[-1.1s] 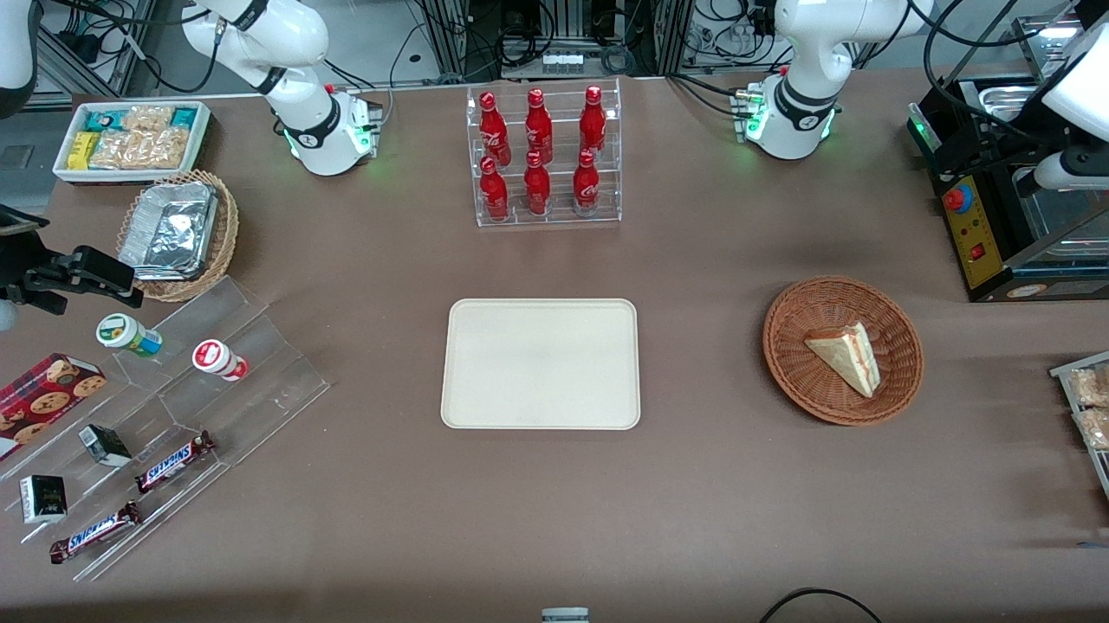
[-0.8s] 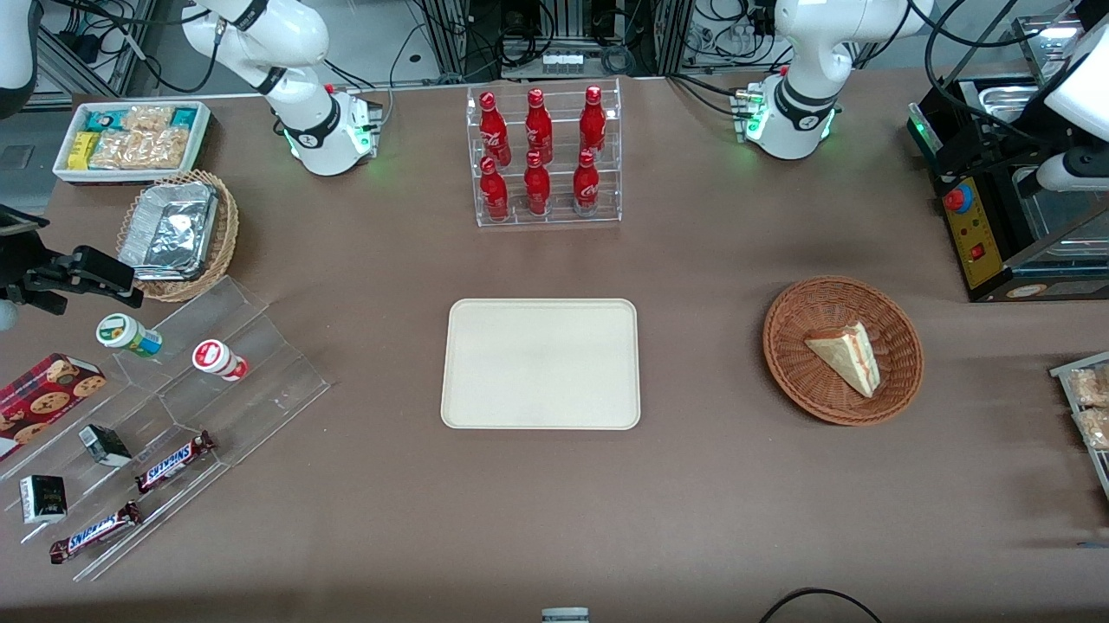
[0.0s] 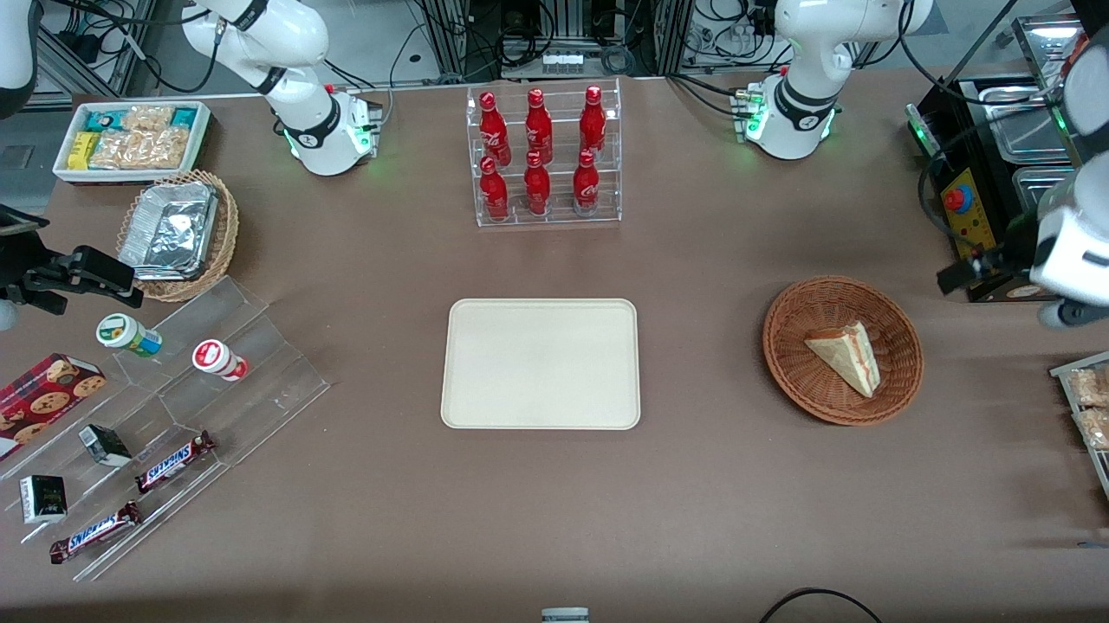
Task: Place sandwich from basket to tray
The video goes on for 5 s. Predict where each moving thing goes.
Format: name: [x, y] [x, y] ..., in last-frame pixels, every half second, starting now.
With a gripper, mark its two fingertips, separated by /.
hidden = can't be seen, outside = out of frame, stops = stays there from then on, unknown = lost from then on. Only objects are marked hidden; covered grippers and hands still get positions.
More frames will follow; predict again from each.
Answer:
triangular sandwich: [847, 356] [847, 356] [847, 356] [847, 356] [847, 356] [847, 355] [836, 352] [758, 345] [681, 338] [637, 345] [615, 360]
gripper: [945, 289]/[1009, 266] [902, 353]/[944, 318] [871, 367]/[898, 329] [854, 360]/[879, 323] [840, 358]/[865, 322] [846, 350]/[854, 336] [851, 334]/[858, 328] [806, 305]/[814, 300] [688, 283]/[697, 281] [609, 314]/[616, 313] [594, 331]/[601, 331]

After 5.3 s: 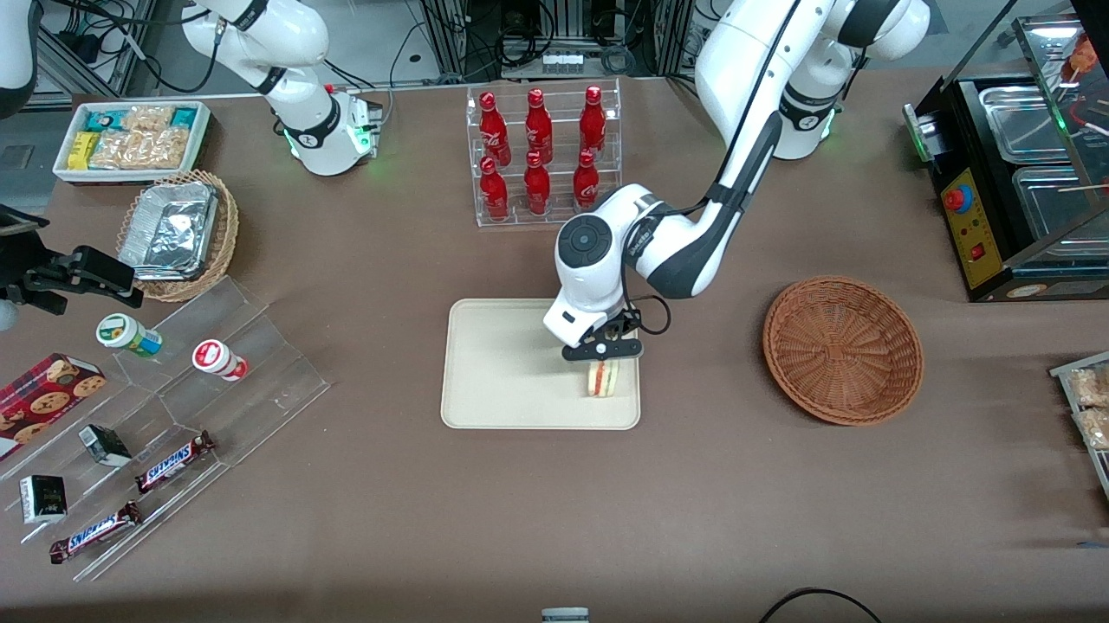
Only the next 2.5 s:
gripper: [602, 340]/[609, 339] [593, 352]/[600, 351] [582, 357]/[610, 354] [589, 330]/[644, 319] [708, 273]/[777, 255] [882, 221]/[958, 211]

